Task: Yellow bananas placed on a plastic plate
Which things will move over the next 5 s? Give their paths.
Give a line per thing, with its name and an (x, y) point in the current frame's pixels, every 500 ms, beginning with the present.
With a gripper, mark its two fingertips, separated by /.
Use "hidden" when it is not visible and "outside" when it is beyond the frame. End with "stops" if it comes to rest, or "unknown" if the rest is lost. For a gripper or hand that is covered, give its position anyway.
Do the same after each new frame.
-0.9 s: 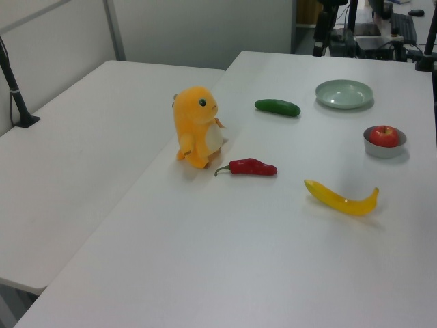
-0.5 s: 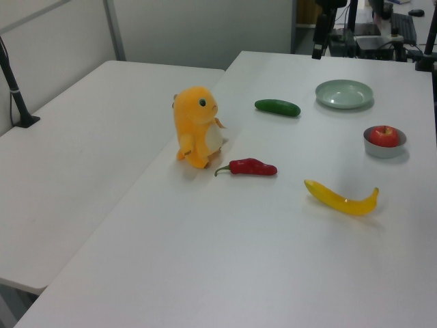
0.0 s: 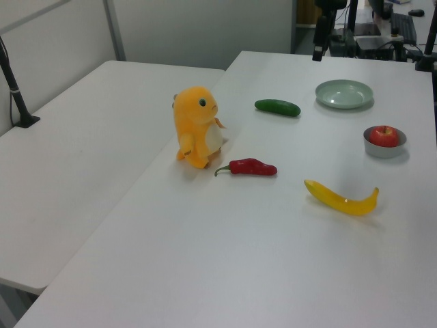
yellow banana: (343, 202) (343, 202) (343, 202) (343, 202) (343, 202) (343, 202) (343, 201) (343, 192) (335, 126) (333, 82) (335, 64)
gripper: (322, 51)/(316, 61) (351, 71)/(351, 82) (377, 118)/(379, 135) (367, 154)/(366, 173) (347, 178)/(339, 196) (340, 191)/(331, 208) (336, 199)/(333, 206) (339, 194)/(335, 201) (331, 129)/(326, 135) (328, 87)/(324, 91) (330, 65)/(328, 68)

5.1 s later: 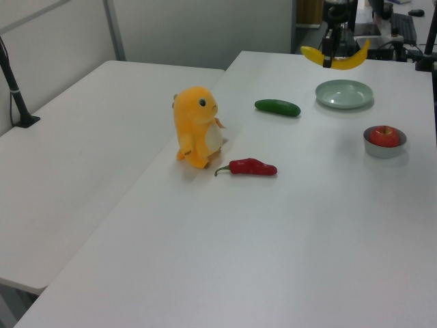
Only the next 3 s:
yellow banana: (336, 59) (338, 76) (341, 89) (343, 94) stops
gripper: (329, 65)/(326, 68) (333, 79)/(330, 82) (337, 91)/(335, 95) (338, 96)/(336, 100) (340, 90)/(334, 100) (338, 60)/(327, 71) (357, 21)/(343, 27)

